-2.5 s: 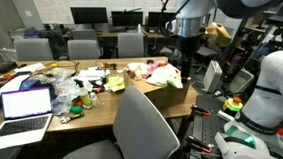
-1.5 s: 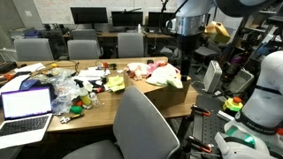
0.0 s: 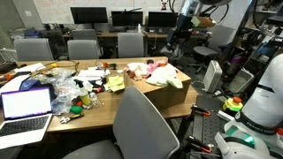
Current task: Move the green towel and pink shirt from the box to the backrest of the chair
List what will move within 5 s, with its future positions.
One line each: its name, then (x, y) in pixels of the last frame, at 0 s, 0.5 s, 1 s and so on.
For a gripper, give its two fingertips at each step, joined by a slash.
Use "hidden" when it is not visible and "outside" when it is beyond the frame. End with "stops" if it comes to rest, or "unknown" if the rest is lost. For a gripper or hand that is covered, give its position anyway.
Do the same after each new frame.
gripper: (180, 48)/(169, 50) (176, 55)/(166, 57) (175, 65)/(164, 66) (171, 73)/(160, 74) (175, 78)/(164, 78) (175, 80)/(163, 81) (174, 82)/(162, 82) (173, 79)/(162, 78) (169, 80)/(163, 79) (166, 78)/(165, 78) (167, 72)/(166, 72)

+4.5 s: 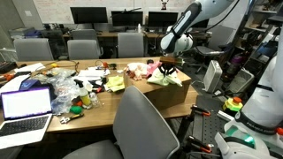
light green towel: (165, 78) (165, 75) (165, 73) (165, 71) (160, 68) (152, 65) (147, 66) (145, 69) (142, 73) (140, 83) (138, 99)
gripper: (166, 78)/(165, 78) (167, 73)/(166, 73) (167, 66)/(167, 66) (168, 61)/(167, 61) (164, 58)/(164, 58) (156, 52)/(155, 53) (150, 51)/(150, 52) (145, 52)/(145, 53) (144, 53)/(144, 54) (147, 50)/(141, 56) (152, 46)/(141, 55)

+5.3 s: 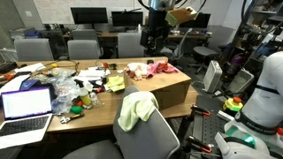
gripper: (159, 47)/(147, 54) (172, 51)/(160, 54) (170, 52)/(158, 51) (172, 54)/(159, 53) (170, 58)/(158, 57) (170, 62)/(159, 61) (171, 67)/(159, 65) (171, 68)/(160, 66) (172, 67)/(162, 65) (172, 66)/(162, 64) (169, 65)/(160, 62)

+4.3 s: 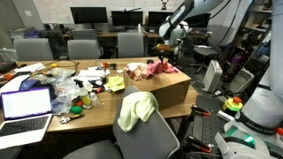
pink shirt with orange print: (161, 68) (161, 68) (161, 68) (161, 68) (161, 68) (161, 68) (161, 69) (161, 69) (165, 68) (165, 65) (165, 63)
gripper: (173, 66)/(163, 64) (171, 65)/(161, 63) (167, 64)/(158, 60) (163, 64)/(154, 61) (161, 69)/(152, 67) (161, 72)/(154, 70) (158, 70)/(156, 70) (159, 68)/(158, 68) (164, 64)/(164, 64) (169, 61)/(168, 61) (168, 56)/(167, 56)

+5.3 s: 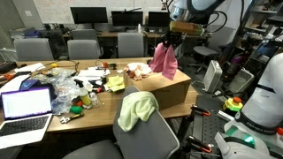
pink shirt with orange print: (165, 61) (164, 60) (161, 61) (159, 64) (158, 71) (160, 75) (162, 79) (160, 84) (158, 87) (159, 100) (159, 114)
gripper: (168, 53)/(167, 53) (167, 51)/(166, 51) (164, 51)/(163, 51) (161, 54)/(161, 54) (162, 59)/(161, 60) (163, 65)/(163, 66) (165, 68)/(164, 69) (163, 70)/(162, 72) (160, 74)/(160, 75) (160, 74)/(160, 75) (161, 70)/(162, 78)

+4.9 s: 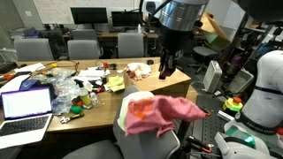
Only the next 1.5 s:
pink shirt with orange print: (160, 114) (156, 117) (151, 120) (148, 122)
gripper: (161, 70)/(161, 77) (162, 63)/(163, 80) (165, 57)/(163, 71) (174, 53)/(169, 64)

